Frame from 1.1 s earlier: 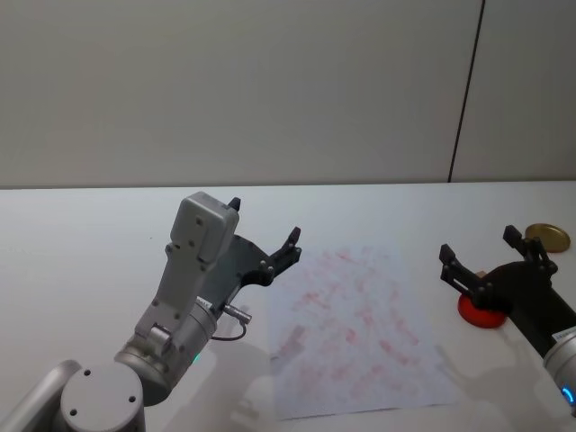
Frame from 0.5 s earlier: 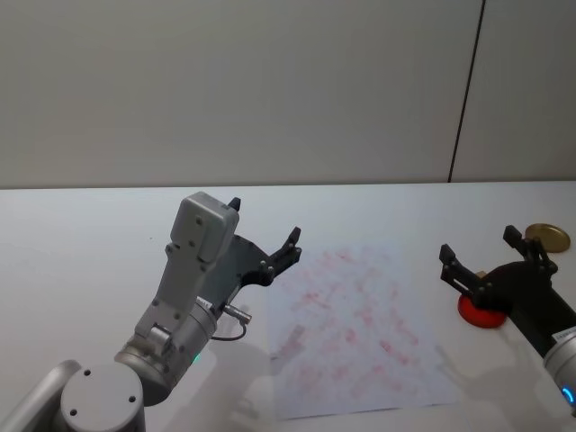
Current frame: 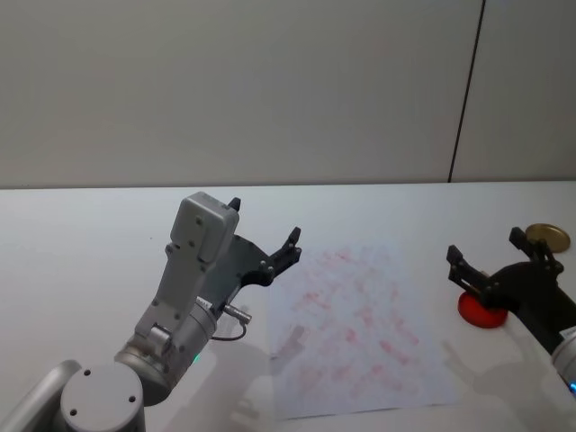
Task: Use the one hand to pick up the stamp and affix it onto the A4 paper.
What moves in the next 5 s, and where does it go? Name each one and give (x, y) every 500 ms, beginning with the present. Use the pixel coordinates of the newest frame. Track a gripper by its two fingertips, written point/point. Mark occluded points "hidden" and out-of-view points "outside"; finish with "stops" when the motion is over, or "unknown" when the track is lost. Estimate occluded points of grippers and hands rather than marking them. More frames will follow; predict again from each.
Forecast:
wooden stamp: (487, 288) (487, 288) (487, 288) (486, 288) (484, 288) (481, 288) (474, 279) (442, 274) (405, 281) (386, 302) (374, 317)
right gripper: (452, 247)/(515, 229) (470, 269)/(528, 253) (477, 278)/(533, 263) (471, 286)/(520, 272) (465, 291)/(502, 279) (469, 285)/(488, 278) (465, 275)/(483, 269) (433, 271)/(451, 264) (396, 278)/(413, 270) (377, 298)/(393, 290) (365, 315)/(381, 306)

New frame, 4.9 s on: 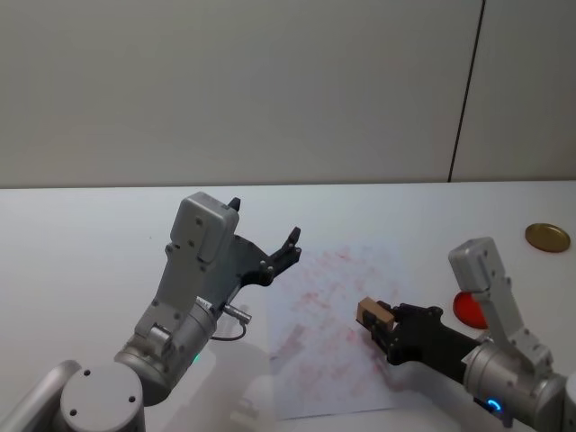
wooden stamp: (374, 316) (371, 324) (369, 327) (370, 328) (373, 326) (385, 306) (418, 268) (461, 259) (487, 279) (488, 290) (485, 292)
right gripper: (365, 313)/(382, 304) (362, 322)/(378, 311) (360, 325)/(376, 315) (361, 326)/(377, 315) (364, 324)/(379, 313) (376, 304)/(391, 295) (410, 266)/(426, 257) (452, 257)/(469, 248) (478, 275)/(496, 268) (479, 287)/(496, 280) (470, 281)/(500, 268)

